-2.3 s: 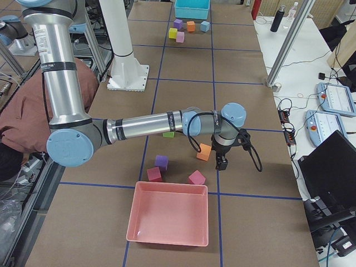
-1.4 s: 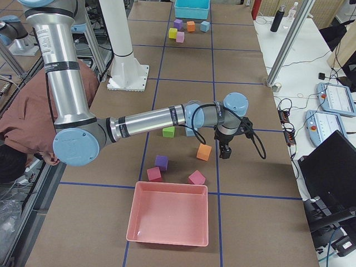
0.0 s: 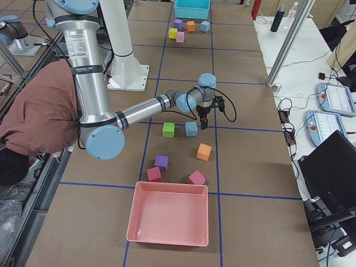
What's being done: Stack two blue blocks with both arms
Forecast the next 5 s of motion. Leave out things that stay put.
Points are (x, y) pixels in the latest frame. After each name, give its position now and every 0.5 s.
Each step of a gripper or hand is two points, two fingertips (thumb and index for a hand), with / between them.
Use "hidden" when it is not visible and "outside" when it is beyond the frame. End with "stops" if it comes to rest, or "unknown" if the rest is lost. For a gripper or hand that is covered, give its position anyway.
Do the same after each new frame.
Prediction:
light blue block: (191, 129) (191, 129) (191, 129) (191, 129) (191, 130) (191, 131) (193, 124) (194, 109) (194, 93) (194, 77) (193, 72)
human hand on the right: outside outside outside outside outside (50, 154)/(54, 157) (58, 146)/(60, 151) outside outside outside outside
human hand on the left: outside outside outside outside outside (47, 151)/(44, 155) (52, 137)/(53, 142) outside outside outside outside
robot's left gripper: outside outside outside outside outside outside outside outside outside/(210, 2) (216, 9)/(211, 13) (215, 15)/(210, 20)
robot's right gripper: (200, 116)/(202, 129) (193, 120)/(195, 133) (190, 122)/(192, 134) (190, 123)/(192, 135) (191, 123)/(193, 135) (192, 128)/(194, 138) (192, 124)/(194, 132) (202, 101)/(203, 108) (200, 85)/(200, 92) (196, 73)/(195, 79) (194, 71)/(193, 77)

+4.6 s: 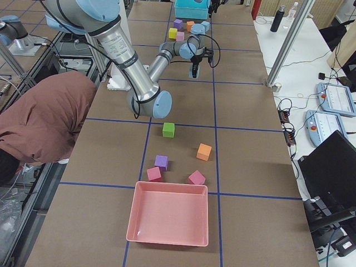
light blue block: (194, 72) (193, 73) (192, 73) (191, 74) (190, 74) (190, 75) stops
robot's left gripper: (216, 11)/(211, 16) (215, 16)/(210, 21) (212, 19)/(208, 23) (210, 20)/(206, 23) (209, 21)/(205, 24) (208, 21)/(204, 24) (207, 22)/(203, 26) stops
robot's right gripper: (196, 72)/(194, 78) (193, 72)/(192, 77) (193, 73)/(192, 79) (192, 74)/(191, 79) (192, 74)/(191, 79) (191, 75)/(190, 80) (191, 77)/(190, 83) (191, 76)/(190, 83) (194, 71)/(192, 79) (196, 68)/(194, 77) (196, 69)/(195, 78)

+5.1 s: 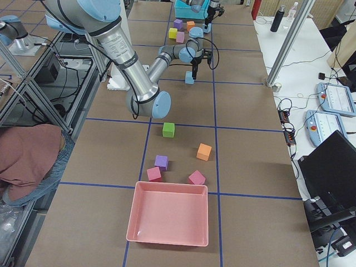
light blue block: (206, 27) (204, 35) (201, 43) (198, 51) (195, 59) (195, 65) (193, 68) (191, 69) stops
robot's left gripper: (208, 25)/(206, 27) (213, 24)/(212, 26) (207, 34)/(207, 37) (198, 48)/(199, 51) (195, 57)/(196, 60) (196, 63)/(197, 67) (194, 64)/(195, 69) (191, 66)/(190, 71) stops
robot's right gripper: (196, 70)/(195, 79) (199, 77)/(198, 88) (212, 93)/(213, 105) (224, 126)/(229, 140) (225, 152)/(233, 170) (222, 160)/(231, 179) (220, 161)/(228, 180) stops

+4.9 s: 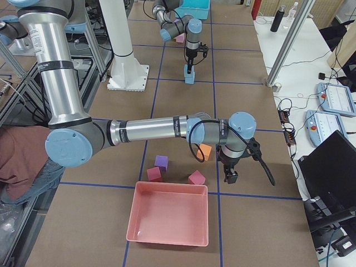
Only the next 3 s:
robot's left gripper: (190, 68)/(189, 73) (191, 66)/(190, 72) (198, 53)/(196, 60) (212, 19)/(210, 25) outside outside outside
robot's right gripper: (220, 161)/(226, 180) (220, 161)/(226, 180) (218, 162)/(225, 181) (213, 162)/(218, 181) (210, 157)/(215, 176) stops

